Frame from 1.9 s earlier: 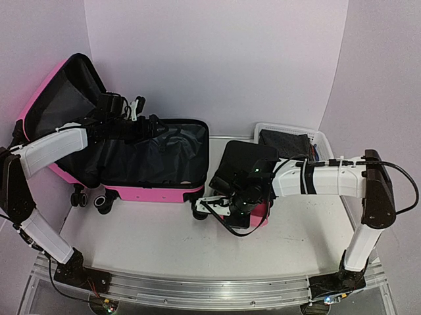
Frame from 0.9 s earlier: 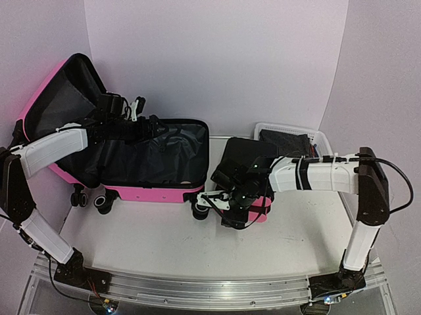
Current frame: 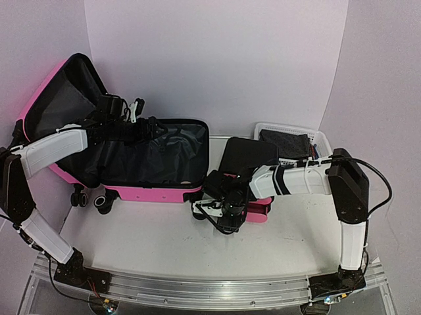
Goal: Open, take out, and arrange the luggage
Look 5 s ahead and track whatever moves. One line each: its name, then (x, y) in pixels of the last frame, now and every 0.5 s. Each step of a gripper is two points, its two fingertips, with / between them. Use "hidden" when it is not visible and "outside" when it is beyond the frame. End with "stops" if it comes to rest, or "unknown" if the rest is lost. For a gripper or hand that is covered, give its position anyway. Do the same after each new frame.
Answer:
round peach makeup puff: (185, 184) (185, 184) (185, 184) (185, 184) (185, 184) (185, 184) (184, 183) (181, 175) (176, 147) (186, 121) (194, 118)
robot's left gripper: (149, 137)/(167, 130) (151, 139)/(169, 133) (161, 154)/(177, 151) (178, 167)/(195, 164) (177, 169)/(195, 167) (181, 183)/(197, 183) (181, 189)/(195, 191) (179, 180)/(190, 183) (172, 140)/(184, 141) (186, 113)/(195, 107) (192, 121)/(198, 112)
robot's right gripper: (226, 229)/(228, 211) (223, 234)/(228, 212) (236, 152)/(254, 134) (276, 154)/(297, 143) (292, 156)/(313, 147) (300, 153)/(321, 147) (298, 160)/(319, 154) (299, 156)/(321, 151) (290, 135)/(312, 139) (224, 138)/(245, 139) (193, 137)/(212, 132)

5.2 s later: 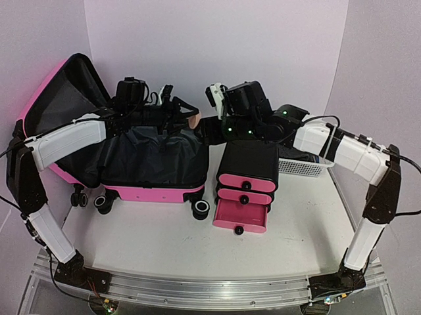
round peach makeup puff: (195, 119) (195, 123) (196, 130) (216, 169) hidden hidden hidden hidden hidden hidden hidden
robot's left gripper: (193, 121)/(199, 111) (194, 123)/(200, 113) (191, 124)/(199, 113) (152, 126)/(169, 115) (149, 136)/(168, 128) (149, 135)/(168, 127) (146, 131)/(165, 123) (145, 132)/(165, 125) (145, 133)/(165, 125) stops
robot's right gripper: (194, 132)/(212, 128) (194, 125)/(203, 124) (193, 122)/(197, 122) (217, 175)/(219, 173) (237, 213)/(239, 210) (238, 209)/(239, 205) (235, 217)/(240, 203) (231, 222)/(236, 211) (228, 245)/(234, 230) (230, 228)/(239, 205) (228, 230)/(237, 205)

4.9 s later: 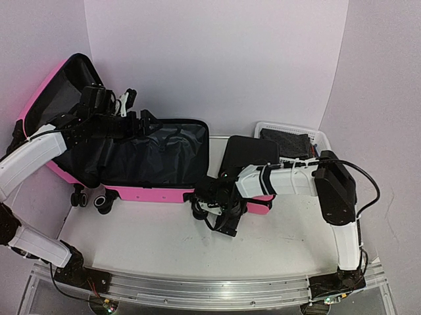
black and pink drawer organizer: (249, 174) (249, 174) (249, 174) (249, 173) (249, 173) (249, 173) (249, 173) (251, 173) (286, 192) (306, 203) (309, 205)
robot's left gripper: (142, 132)/(162, 125) (149, 138)/(167, 132) (155, 142)/(172, 136) (157, 145)/(174, 139) (156, 146)/(173, 140) (190, 151)/(208, 150) (215, 157)/(234, 157) (228, 165)/(244, 161) (252, 181)/(268, 178) (287, 205)/(301, 206) (202, 121)/(222, 127)
robot's right gripper: (230, 231)/(238, 206) (223, 204)/(238, 188) (284, 209)/(306, 209) (263, 211)/(282, 221) (264, 208)/(278, 215) (291, 203)/(314, 206) (271, 157)/(287, 173) (266, 157)/(277, 175) (290, 177)/(303, 192) (323, 196)/(346, 207) (352, 156)/(379, 160)

